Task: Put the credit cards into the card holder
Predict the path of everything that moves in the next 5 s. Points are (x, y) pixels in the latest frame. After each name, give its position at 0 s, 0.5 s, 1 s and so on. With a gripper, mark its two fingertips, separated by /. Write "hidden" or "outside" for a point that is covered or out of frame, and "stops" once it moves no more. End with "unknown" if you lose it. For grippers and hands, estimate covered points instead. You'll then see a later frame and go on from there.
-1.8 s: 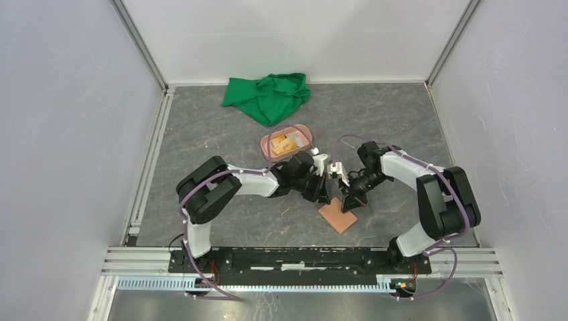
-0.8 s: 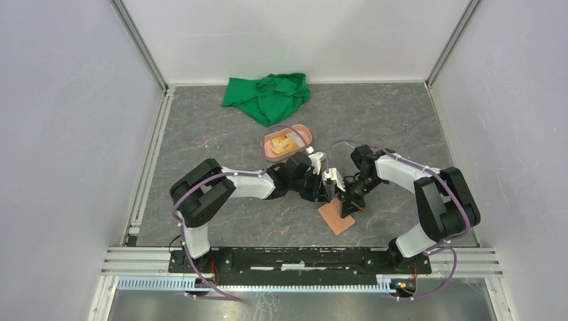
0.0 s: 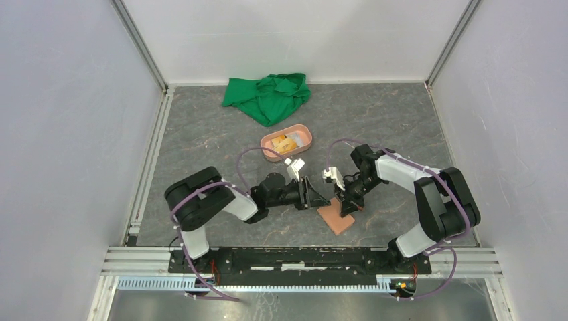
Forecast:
robot's right gripper: (340, 215)/(340, 215) (340, 214)/(340, 214) (340, 212)/(340, 212) (346, 202)/(346, 201) (351, 200)/(353, 192) (351, 205)/(352, 196) (350, 203)/(351, 199) (349, 202)/(349, 202) (343, 204)/(343, 204) (339, 207)/(339, 207) (338, 208)/(338, 208)

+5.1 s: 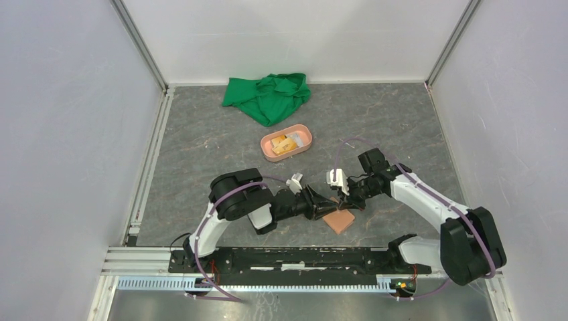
robot's right gripper: (338, 208)/(338, 208) (335, 209)/(335, 209) (335, 207)/(335, 207) (335, 208)/(335, 208) (336, 216)/(334, 209) (341, 205)/(341, 199) (346, 213)/(345, 211) (348, 213)/(348, 210) (344, 206)/(344, 204) (341, 223)/(341, 223) (341, 222)/(341, 222)

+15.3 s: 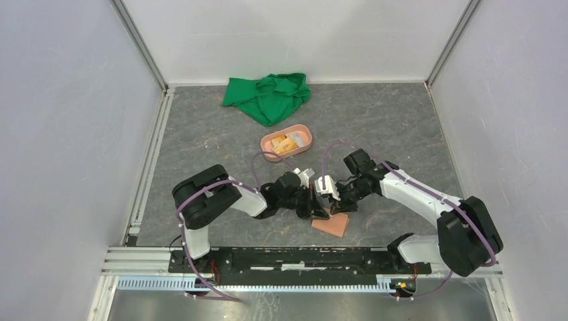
robot's left gripper: (328, 218)/(328, 218) (328, 218)/(328, 218) (328, 219)/(328, 219) (328, 219)/(328, 219) (329, 219)/(329, 219) (329, 219)/(329, 219) (329, 220)/(329, 220) (328, 221)/(328, 221) (324, 223)/(326, 222) (291, 188)/(303, 193) (264, 187)/(277, 191)
robot's right gripper: (330, 213)/(330, 213) (331, 219)/(331, 219) (331, 216)/(331, 216) (329, 214)/(329, 214) (329, 215)/(329, 215) (332, 214)/(332, 214) (331, 217)/(331, 217) (330, 219)/(330, 219) (330, 218)/(330, 218) (349, 193)/(352, 170) (359, 186)/(369, 164)

